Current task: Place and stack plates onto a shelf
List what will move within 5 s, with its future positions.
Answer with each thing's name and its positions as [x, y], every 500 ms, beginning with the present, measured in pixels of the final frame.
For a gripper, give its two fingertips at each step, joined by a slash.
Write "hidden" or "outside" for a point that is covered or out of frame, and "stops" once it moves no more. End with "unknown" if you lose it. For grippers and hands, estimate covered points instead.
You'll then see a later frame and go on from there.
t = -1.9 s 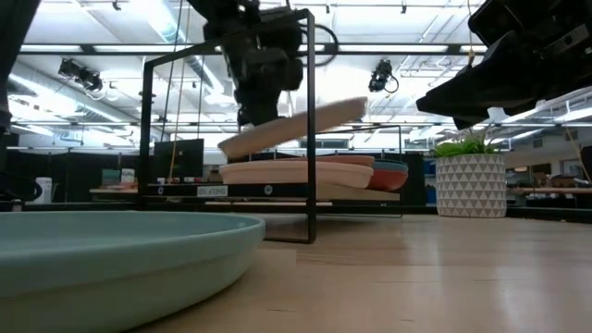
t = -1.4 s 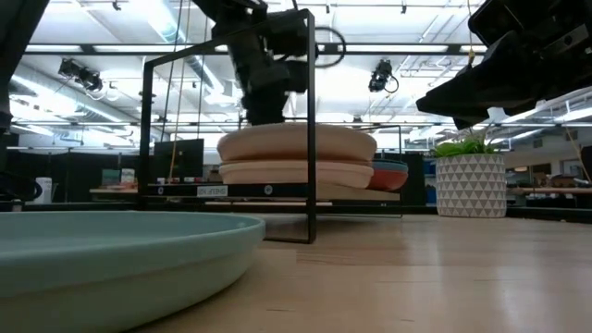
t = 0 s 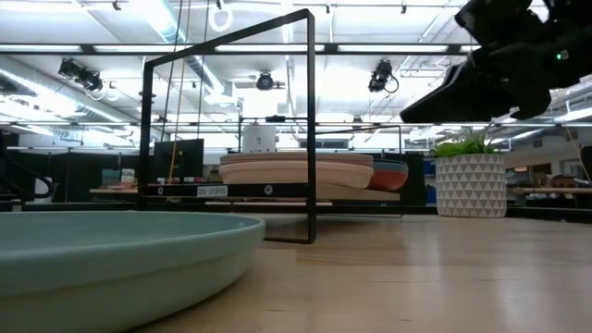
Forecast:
pale green plate: [111, 265] [111, 265] [111, 265] [105, 214] [192, 45] [305, 22] [307, 98] [298, 141] [296, 154] stops
robot's left gripper: outside outside outside outside outside outside [305, 66]/[305, 64] [288, 95]/[283, 89] outside outside outside
robot's right gripper: [399, 119]/[399, 118] [407, 112]/[408, 110] [407, 110]/[406, 110] [407, 110]/[406, 110] [407, 109]/[406, 110] [434, 111]/[429, 115] [494, 100]/[483, 108] [499, 93]/[488, 101] [499, 94]/[488, 101] [472, 57]/[463, 63] [443, 40]/[437, 44]

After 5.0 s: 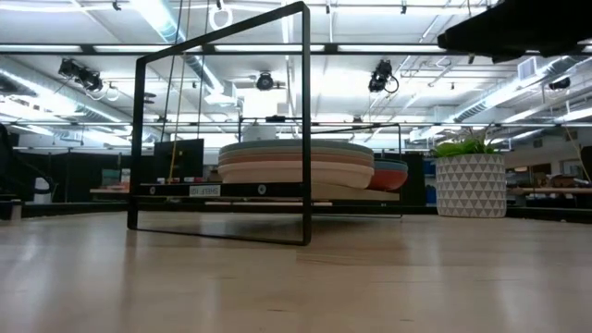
magenta plate: hidden hidden hidden [26, 111] hidden [312, 45] [339, 142] hidden hidden hidden hidden
robot's left gripper: outside outside outside outside outside [319, 27]/[319, 26] [318, 137]/[318, 137] [318, 136]/[311, 138] [284, 101]/[282, 99] [234, 73]/[233, 71] [205, 74]/[203, 71]
robot's right gripper: [445, 38]/[439, 43] [436, 40]/[429, 46] [436, 41]/[429, 47] [437, 43]/[430, 49] [440, 56]/[433, 62] [475, 88]/[465, 95] [513, 95]/[499, 104] [511, 101]/[498, 109] [523, 92]/[508, 100] [526, 19]/[507, 36] [476, 26]/[465, 39]

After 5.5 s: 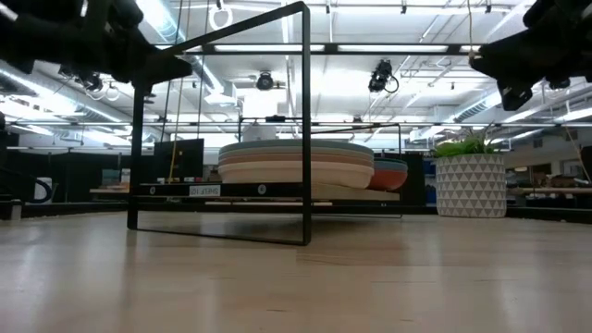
robot's left gripper: [192, 69]/[191, 67] [179, 102]/[177, 100] stops
robot's right gripper: [478, 52]/[470, 62] [483, 51]/[476, 60] [479, 69]/[473, 76] stops

